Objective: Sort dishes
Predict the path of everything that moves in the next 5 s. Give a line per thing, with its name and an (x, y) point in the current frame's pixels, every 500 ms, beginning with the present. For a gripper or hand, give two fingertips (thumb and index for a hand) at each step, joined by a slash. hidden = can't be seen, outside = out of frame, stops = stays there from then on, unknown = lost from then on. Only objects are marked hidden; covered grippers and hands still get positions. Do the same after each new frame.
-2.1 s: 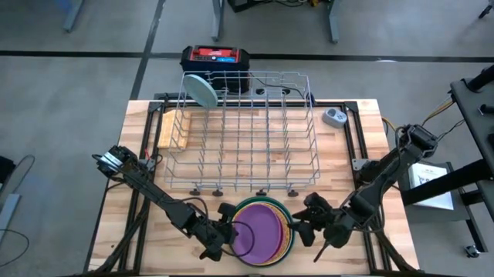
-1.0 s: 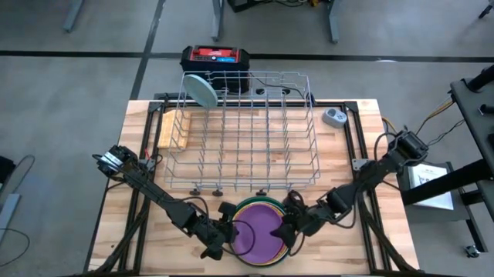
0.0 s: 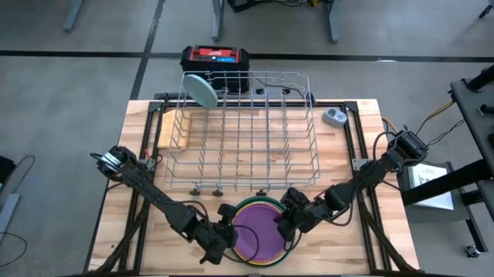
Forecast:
purple plate: (259, 233) (259, 230) (259, 222) (252, 191) (244, 149) (226, 96) (211, 89) (206, 91) (202, 93) (202, 96) (202, 99)
left gripper: (238, 234)/(235, 237) (233, 229)/(231, 232) (227, 222)/(225, 225) (211, 204)/(209, 207) (198, 189)/(196, 192) (189, 177)/(187, 180) (185, 169)/(183, 172) (183, 168)/(181, 171) stops
right gripper: (273, 220)/(277, 218) (275, 217)/(278, 215) (275, 208)/(277, 207) (271, 180)/(274, 179) (265, 141)/(268, 139) (247, 93)/(249, 94) (231, 87)/(233, 89) (222, 88)/(224, 90) (215, 90)/(217, 92) stops

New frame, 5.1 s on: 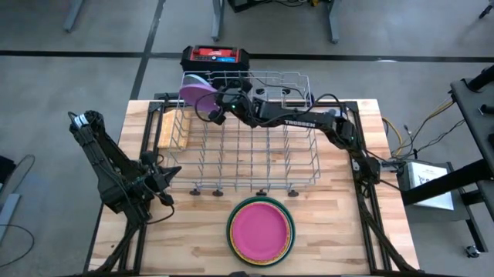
purple plate: (202, 99) (201, 103) (203, 105) (204, 105) (204, 106) (206, 108) (209, 111) (209, 111) (209, 110) (208, 112) (208, 115)
right gripper: (215, 94)/(216, 95) (214, 98)/(215, 99) (215, 99)/(216, 100) (215, 99)/(216, 100) (215, 99)/(216, 100) (214, 101)/(218, 99) (214, 102)/(221, 98) stops

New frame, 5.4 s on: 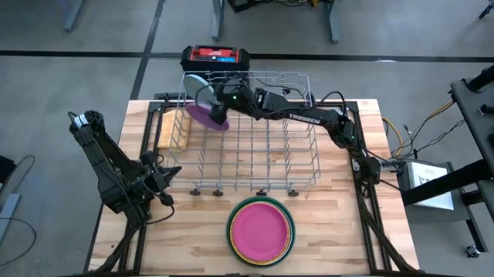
left gripper: (182, 167)/(181, 169) (182, 167)/(181, 169) (182, 167)/(181, 169) (182, 167)/(181, 169) (182, 167)/(181, 169) (182, 167)/(181, 169) (184, 172)/(183, 174) (195, 195)/(194, 198) (200, 203)/(199, 206) stops
right gripper: (211, 105)/(218, 99) (217, 119)/(222, 111) (221, 125)/(224, 119) (215, 124)/(218, 118) (211, 122)/(215, 115) (214, 120)/(218, 111) (223, 125)/(227, 114) (257, 156)/(260, 144) (278, 195)/(281, 183) (278, 214)/(281, 201) (275, 214)/(277, 202)

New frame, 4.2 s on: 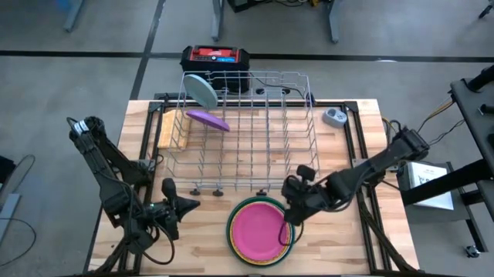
pink plate: (259, 232) (260, 232) (260, 232) (260, 232) (260, 232) (261, 234) (262, 237) (263, 240) (264, 242) (260, 244) (257, 165)
left gripper: (200, 202)/(199, 205) (200, 202)/(199, 205) (200, 202)/(199, 205) (200, 202)/(199, 205) (200, 202)/(199, 205) (200, 202)/(199, 205) (200, 202)/(199, 205) (200, 202)/(199, 205) (200, 200)/(199, 203) (199, 192)/(198, 195) (196, 184)/(194, 187)
right gripper: (284, 213)/(286, 201) (274, 214)/(277, 201) (276, 215)/(277, 202) (279, 215)/(278, 203) (281, 216)/(278, 205) (280, 217)/(277, 205) (278, 218)/(275, 206) (277, 219)/(274, 207) (276, 219)/(275, 213) (272, 218)/(272, 215) (283, 149)/(284, 146)

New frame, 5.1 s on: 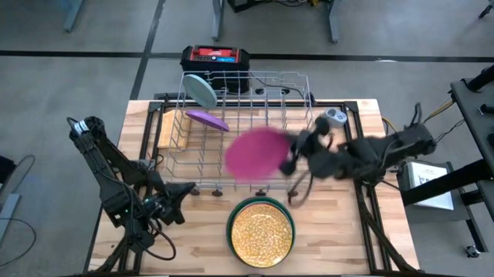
pink plate: (257, 154) (252, 81) (243, 65) (235, 69) (233, 73) (235, 76) (238, 79) (243, 82) stops
right gripper: (284, 139)/(286, 137) (275, 75)/(276, 73) (255, 61)/(257, 58) (242, 62)/(243, 59) (237, 63)/(239, 61) (237, 65)/(239, 63) (238, 67)/(240, 64) (239, 69)/(241, 66) (239, 71)/(242, 68) (240, 69)/(243, 61) (252, 70)/(253, 59)
human hand: outside outside (285, 256)/(293, 245) (267, 244)/(275, 233) (261, 240)/(268, 228) (262, 240)/(270, 227) (263, 239)/(271, 227) (264, 238)/(272, 225) (265, 238)/(272, 224) (267, 238)/(275, 225) (281, 272)/(291, 266)

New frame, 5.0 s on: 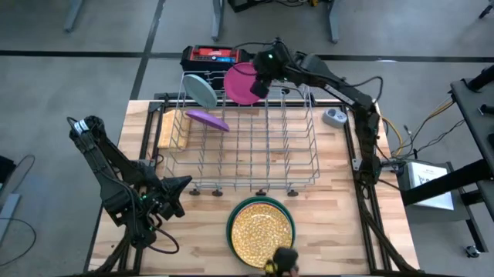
left gripper: (192, 177)/(191, 180) (199, 191)/(198, 194) (203, 207)/(201, 210) (207, 224)/(205, 226) (211, 236)/(210, 238) (219, 235)/(218, 238) (230, 235)/(228, 237) (237, 235)/(234, 238) (238, 236)/(235, 239) (237, 239)/(235, 242) (236, 242)/(234, 245)
right gripper: (252, 70)/(254, 58) (270, 135)/(272, 125) (276, 173)/(280, 163) (282, 210)/(288, 201) (287, 232)/(294, 223) (286, 233)/(293, 225) (283, 229)/(290, 223) (281, 227)/(288, 222) (279, 224)/(285, 221) (277, 219)/(282, 218) (276, 215)/(280, 216)

